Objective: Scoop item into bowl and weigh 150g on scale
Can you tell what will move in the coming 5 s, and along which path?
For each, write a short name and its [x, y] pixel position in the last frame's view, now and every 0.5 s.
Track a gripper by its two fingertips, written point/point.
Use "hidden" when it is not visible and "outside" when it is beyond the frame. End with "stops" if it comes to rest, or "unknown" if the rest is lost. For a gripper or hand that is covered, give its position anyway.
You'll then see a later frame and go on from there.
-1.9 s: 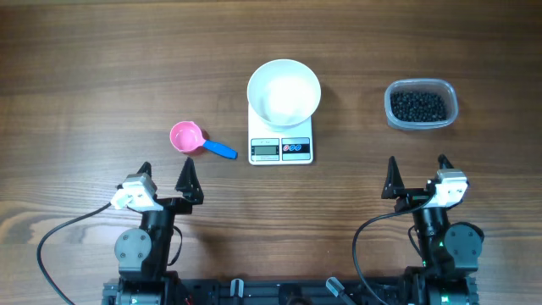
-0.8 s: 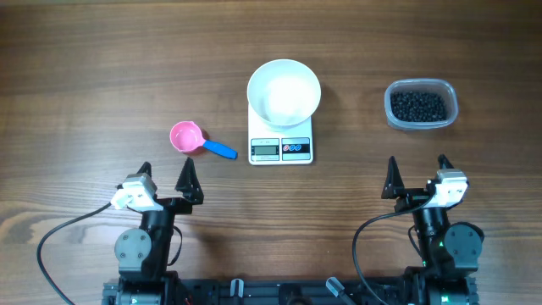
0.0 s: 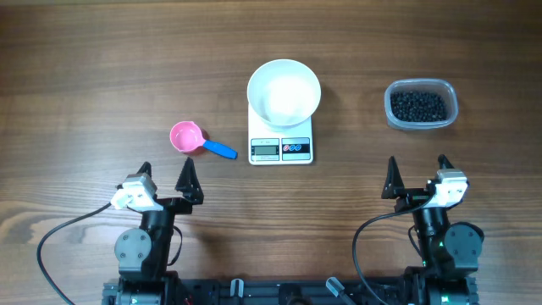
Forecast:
pink scoop with blue handle: [199, 141] [199, 141] [199, 141] [199, 141] [199, 141] [199, 141] [199, 141] [199, 141] [198, 140] [199, 143] [203, 126]
robot's left gripper: [149, 164]/[189, 160] [130, 149]/[175, 151] [95, 151]/[150, 149] [96, 116]/[151, 107] [126, 145]/[169, 127] [147, 147]/[188, 131] [164, 161]/[189, 136] [172, 155]/[189, 133] [181, 149]/[184, 145] [181, 151]/[182, 151] [185, 132]/[185, 132]

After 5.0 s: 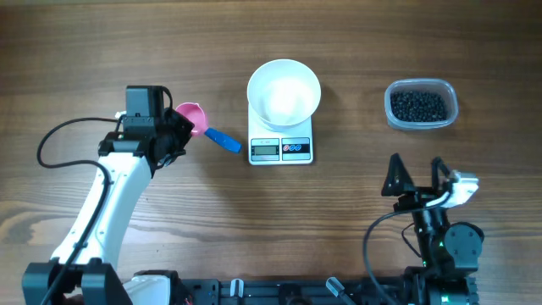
pink scoop with blue handle: [203, 126] [207, 130] [207, 128] [207, 127] [209, 127] [216, 127] [223, 126] [228, 126] [228, 126] [232, 127] [244, 129]
robot's left gripper: [185, 132]/[185, 132] [188, 138]/[188, 138] [190, 135]/[190, 135] [190, 135]/[190, 134] [190, 135]/[190, 134] [197, 135]/[197, 135] [206, 135]/[207, 135] [214, 133]/[214, 132] [215, 133]/[215, 132] [219, 133]/[219, 133] [229, 135]/[229, 135]
robot's right gripper: [395, 155]/[431, 159] [411, 148]/[402, 166] [375, 162]/[392, 165] [348, 166]/[364, 164] [345, 168]/[355, 170] [340, 180]/[348, 179] [340, 180]/[349, 184] [340, 178]/[352, 174] [331, 177]/[339, 175] [311, 188]/[319, 182] [306, 184]/[317, 180]

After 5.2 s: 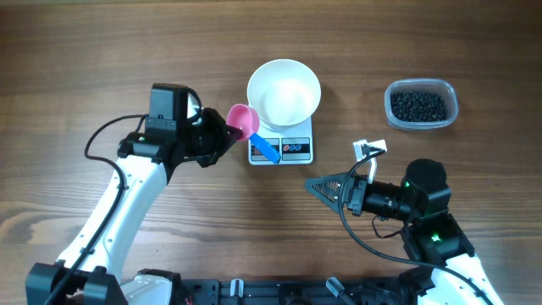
pink scoop with blue handle: [251, 130] [252, 130] [253, 129] [269, 155] [264, 158] [262, 159] [266, 163] [265, 165] [283, 167] [330, 171] [378, 173]
robot's left gripper: [240, 134]/[240, 134] [241, 133]/[241, 133] [244, 134]/[244, 134] [252, 161]/[252, 161] [242, 162]/[243, 161] [240, 164]/[240, 163] [247, 169]/[247, 169] [246, 171]/[246, 171] [243, 176]/[247, 169] [230, 189]/[255, 153] [253, 152]/[253, 152]
robot's right gripper: [306, 184]/[317, 180] [304, 180]/[315, 181] [294, 186]/[303, 180] [283, 173]/[298, 168] [270, 173]/[284, 173] [272, 171]/[280, 173] [274, 170]/[278, 172] [277, 170]/[277, 170] [276, 170]/[276, 170] [285, 171]/[285, 171] [384, 183]/[385, 183]

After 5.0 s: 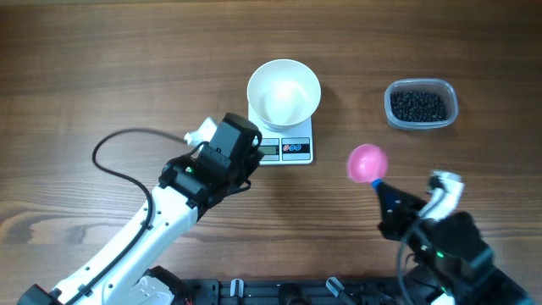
pink scoop with blue handle: [374, 175] [402, 163] [416, 155] [402, 147] [398, 141] [399, 140] [403, 137] [416, 130] [408, 116] stops
robot's left gripper: [251, 156]/[251, 156] [287, 148]/[287, 148] [285, 143]/[285, 143] [286, 143]/[286, 143] [287, 145]/[287, 145] [286, 148]/[286, 148] [300, 141]/[300, 141] [271, 140]/[279, 139] [272, 145]/[272, 145] [293, 156]/[293, 156] [290, 149]/[290, 149]
robot's right gripper: [379, 185]/[380, 185] [413, 171]/[414, 171] [418, 167]/[418, 168] [400, 154]/[401, 155] [399, 150]/[400, 151] [400, 150]/[401, 150] [402, 147]/[403, 148] [418, 141]/[418, 141] [405, 125]/[406, 126] stops

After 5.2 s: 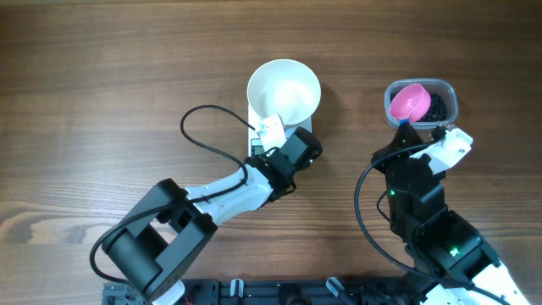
pink scoop with blue handle: [406, 115] [406, 115] [406, 115] [406, 115] [406, 115] [402, 115] [386, 118] [374, 124] [370, 130] [365, 137] [360, 143]
robot's left gripper: [289, 149]/[289, 149] [287, 146]/[287, 146] [286, 146]/[286, 146] [285, 147]/[285, 147] [289, 146]/[289, 146] [283, 137]/[284, 137] [278, 140]/[286, 137] [264, 146]/[298, 134] [263, 147]/[300, 133] [262, 147]/[300, 133] [280, 140]/[282, 140]
robot's right gripper: [404, 125]/[405, 126] [404, 126]/[405, 126] [404, 126]/[405, 126] [404, 126]/[405, 126] [404, 126]/[405, 126] [403, 125]/[404, 125] [384, 127]/[385, 127] [375, 135]/[376, 135] [372, 136]/[373, 136] [365, 148]/[365, 148] [364, 151]/[364, 151]

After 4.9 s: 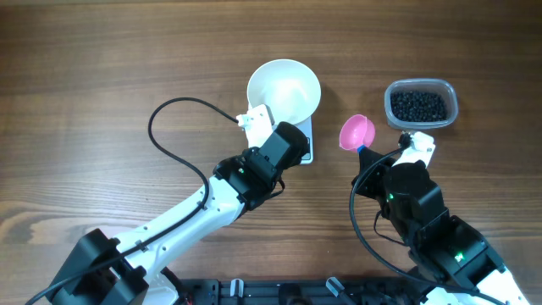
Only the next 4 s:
pink scoop with blue handle: [360, 143] [360, 145] [361, 146] [361, 146] [361, 147] [360, 147] [361, 146] [367, 141] [373, 136]
robot's left gripper: [276, 142]/[286, 138] [281, 140]/[281, 140] [284, 148]/[284, 148] [286, 149]/[286, 149] [291, 153]/[291, 153] [291, 155]/[291, 155] [294, 154]/[294, 154] [293, 156]/[293, 156] [289, 154]/[289, 154]
robot's right gripper: [364, 151]/[364, 151] [364, 151]/[364, 151] [364, 154]/[365, 154] [364, 154]/[365, 154] [364, 154]/[365, 154] [364, 154]/[365, 154] [363, 154]/[364, 154] [371, 147]/[371, 147] [375, 143]/[376, 144]

